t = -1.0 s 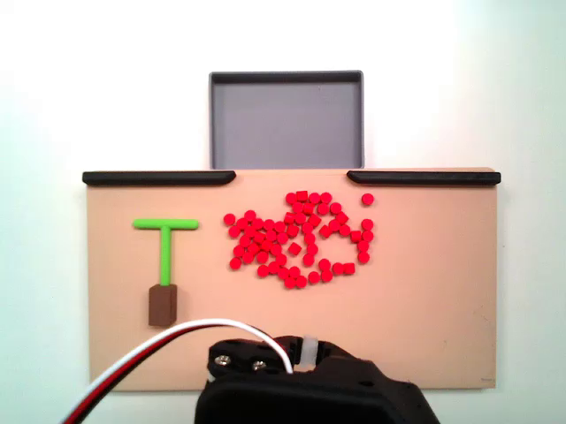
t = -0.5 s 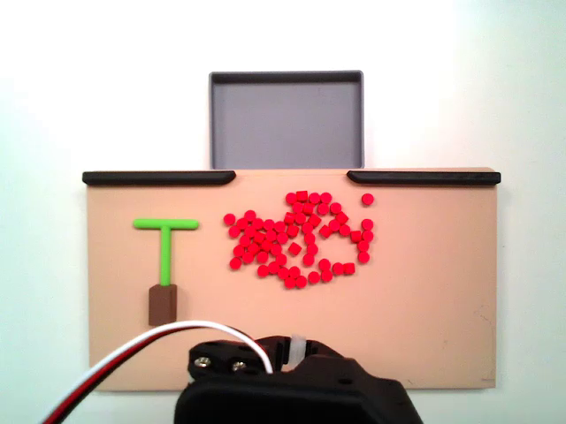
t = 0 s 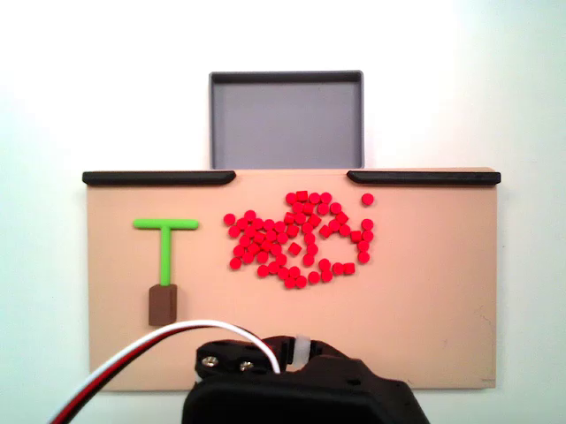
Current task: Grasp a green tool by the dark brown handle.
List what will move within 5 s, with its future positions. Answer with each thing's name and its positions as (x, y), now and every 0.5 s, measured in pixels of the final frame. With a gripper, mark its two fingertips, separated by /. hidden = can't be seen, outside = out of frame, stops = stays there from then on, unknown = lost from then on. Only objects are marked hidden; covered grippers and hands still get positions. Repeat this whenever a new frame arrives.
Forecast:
green T-shaped tool with brown handle: (164, 270) (164, 270) (164, 270) (164, 270) (164, 270) (164, 270) (164, 270) (165, 270) (166, 269) (166, 268) (218, 273)
black robot gripper: (299, 338)/(308, 339) (303, 339)/(312, 340) (264, 338)/(273, 338) (172, 330)/(194, 328) (144, 325)/(172, 325) (143, 322)/(177, 323) (150, 310)/(185, 308) (155, 307)/(187, 304) (159, 307)/(187, 303) (153, 308)/(181, 307) (204, 318)/(233, 318)

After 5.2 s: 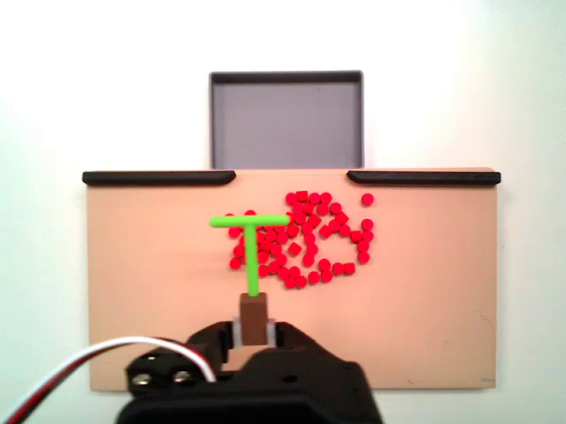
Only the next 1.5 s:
green T-shaped tool with brown handle: (252, 277) (313, 280) (311, 297) (305, 305)
black robot gripper: (239, 325)/(269, 325) (295, 325)/(326, 328) (293, 340)/(323, 344) (287, 348)/(317, 352)

